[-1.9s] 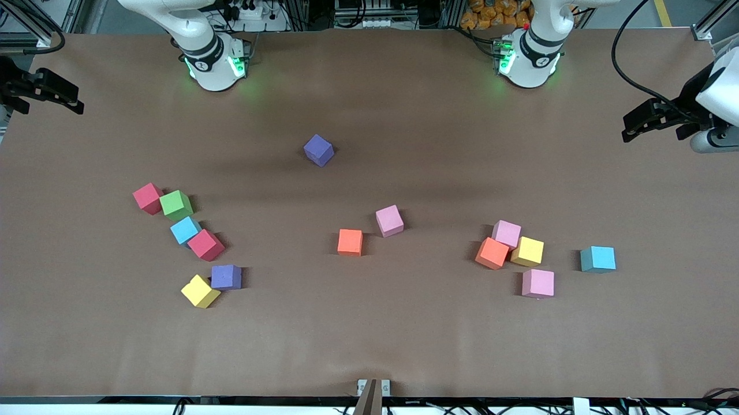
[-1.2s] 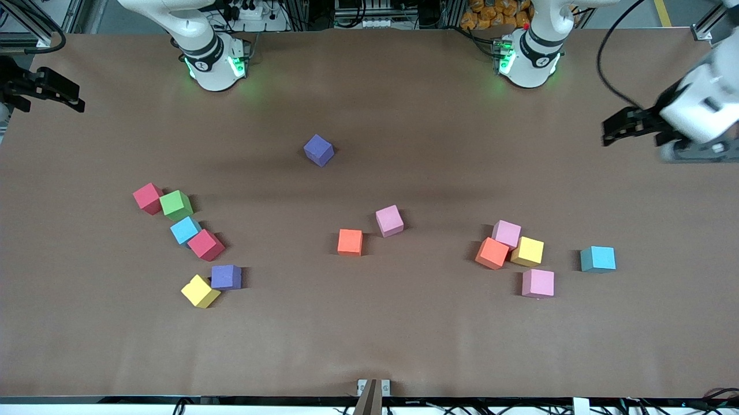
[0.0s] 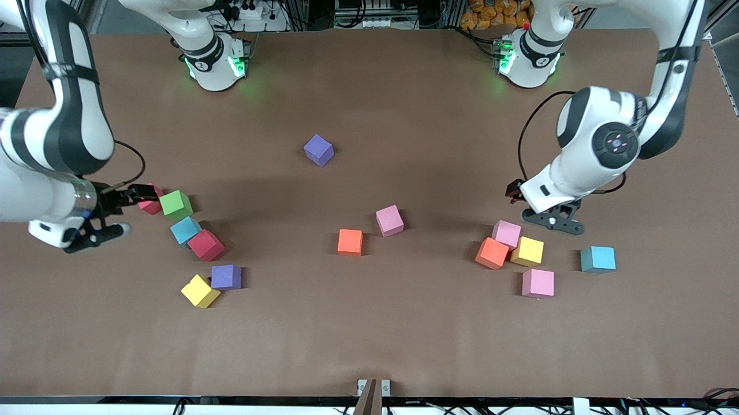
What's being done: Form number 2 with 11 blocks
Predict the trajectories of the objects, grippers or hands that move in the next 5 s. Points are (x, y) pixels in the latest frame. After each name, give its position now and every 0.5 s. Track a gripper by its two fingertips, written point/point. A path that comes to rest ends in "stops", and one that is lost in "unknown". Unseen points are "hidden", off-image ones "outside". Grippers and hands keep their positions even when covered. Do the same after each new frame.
light blue block: (186, 231) (186, 231) (186, 231) (187, 231) (188, 232) (190, 233) (192, 231) (200, 227) (221, 219) (238, 214) (254, 208)
robot's left gripper: (513, 201)/(549, 211) (491, 207)/(523, 218) (483, 207)/(514, 219) (442, 208)/(474, 214) (397, 214)/(428, 206) (368, 218)/(395, 202) (375, 224)/(401, 209) (375, 225)/(402, 212) (375, 226)/(402, 213) (379, 226)/(399, 216) (381, 219)/(399, 214)
robot's right gripper: (123, 210)/(156, 198) (150, 230)/(178, 214) (169, 238)/(192, 221) (173, 239)/(196, 222) (177, 239)/(200, 222) (184, 237)/(199, 225) (184, 236)/(197, 225) (192, 227)/(206, 217) (214, 220)/(230, 210) (230, 215)/(247, 206) (245, 209)/(262, 202)

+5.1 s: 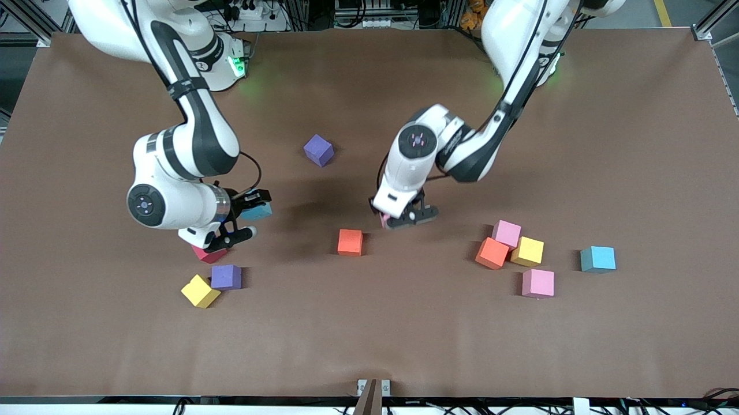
pink block: (390, 213) (385, 156) (378, 135) (375, 130) (371, 125) (368, 122) hidden (368, 122) stops
light blue block: (256, 207) (268, 204) (269, 204) (271, 203) (272, 203) (273, 203) (279, 201) (294, 194) (319, 176) (328, 159) (335, 141)
robot's left gripper: (381, 213)/(399, 208) (374, 152)/(393, 151) (365, 132)/(383, 130) (362, 124)/(379, 122) (360, 122)/(379, 121) (357, 120)/(379, 119) (354, 126)/(382, 124) (378, 167)/(407, 161) (440, 218)/(472, 213) (492, 243)/(525, 248) (496, 246)/(530, 256)
robot's right gripper: (248, 208)/(265, 201) (259, 203)/(277, 197) (261, 202)/(279, 196) (262, 202)/(280, 196) (263, 202)/(281, 196) (264, 202)/(281, 196) (270, 200)/(287, 194) (284, 193)/(301, 185) (310, 179)/(326, 170) (334, 156)/(347, 143) (338, 138)/(344, 122)

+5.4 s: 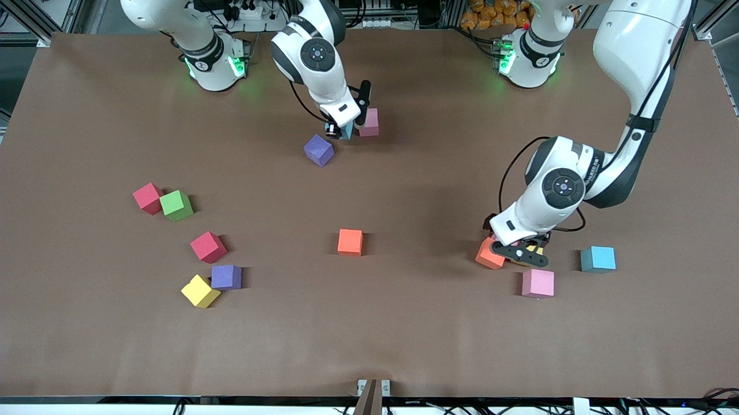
robot's left gripper: (492, 234)/(525, 244) (491, 232)/(523, 242) (511, 240)/(544, 250) (517, 250)/(550, 260) stops

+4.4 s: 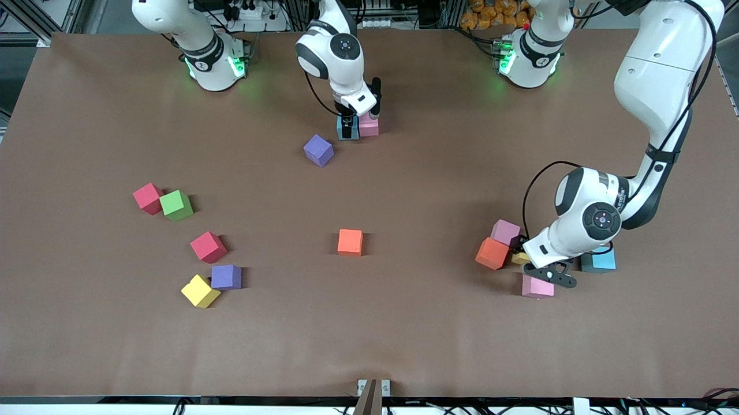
yellow block: (528, 251) (528, 251) (529, 251) (530, 251) (528, 251) hidden hidden (455, 150) (437, 138) (425, 128) (416, 121)
robot's left gripper: (516, 252)/(547, 262) (517, 252)/(547, 261) (520, 250)/(548, 259) (524, 252)/(544, 257) (524, 252)/(541, 257) (519, 236)/(537, 243) (493, 194)/(512, 203) (455, 148)/(471, 159) (429, 127)/(440, 139) (418, 116)/(426, 129) (411, 113)/(417, 126)
robot's right gripper: (347, 136)/(349, 113) (349, 135)/(351, 112) (349, 131)/(351, 107) (348, 132)/(350, 108) (346, 134)/(349, 110) (335, 141)/(342, 115) (314, 161)/(326, 135) (303, 165)/(316, 141) (304, 164)/(318, 140) (311, 159)/(325, 136) (310, 160)/(325, 137)

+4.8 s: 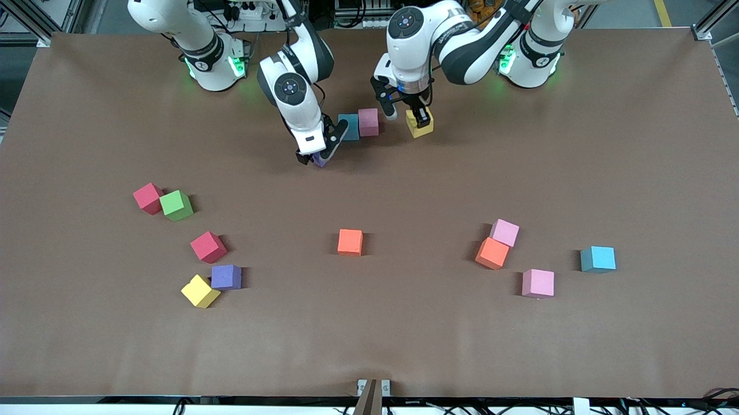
yellow block: (419, 122) (411, 120) (403, 118) (401, 120) (399, 123) (397, 124) (392, 124) stops
purple block: (319, 150) (318, 153) (318, 156) (314, 166) (309, 177) (307, 184) (310, 181) (312, 179) (326, 172) (333, 168) (334, 168)
robot's left gripper: (414, 113)/(421, 126) (407, 113)/(410, 126) (399, 107)/(401, 121) (398, 109)/(400, 121) (397, 110)/(398, 123) (395, 117)/(395, 130) (390, 116)/(390, 129) (389, 115)/(389, 128) (388, 115)/(388, 128) (387, 111)/(388, 130) (386, 108)/(387, 131)
robot's right gripper: (311, 159)/(325, 136) (313, 157)/(323, 141) (312, 159)/(321, 146) (308, 170)/(318, 157) (301, 182)/(313, 169) (298, 186)/(312, 175) (301, 181)/(316, 172) (302, 178)/(318, 170) (317, 169)/(333, 164) (323, 166)/(340, 162) (323, 167)/(340, 163)

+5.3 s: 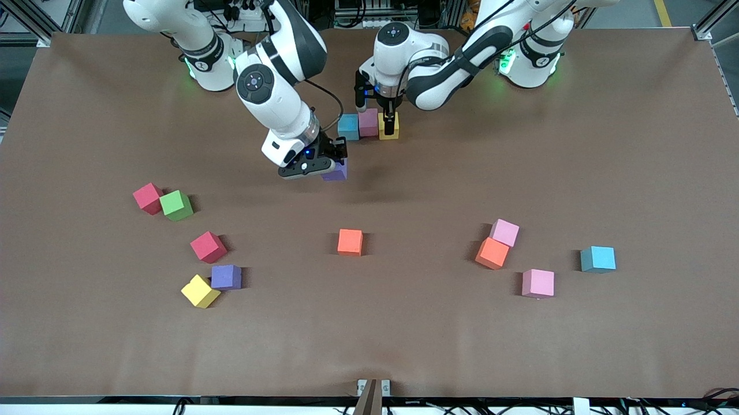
purple block: (334, 168) (348, 164) (363, 161) (377, 157) (387, 157) (387, 149) stops
robot's left gripper: (387, 109)/(388, 133) (383, 105)/(387, 128) (391, 102)/(398, 125) (443, 113)/(464, 135) (499, 163)/(534, 180) (530, 194)/(567, 208) (510, 206)/(544, 220) (495, 215)/(528, 230) (495, 230)/(526, 245) (486, 235)/(517, 250) (486, 239)/(516, 253)
robot's right gripper: (324, 166)/(341, 162) (328, 165)/(346, 162) (346, 159)/(364, 157) (369, 153)/(386, 151) (376, 156)/(392, 153) (379, 147)/(395, 144) (383, 145)/(398, 142) (382, 145)/(398, 142) (382, 145)/(398, 142) (374, 144)/(401, 139) (373, 150)/(402, 147)

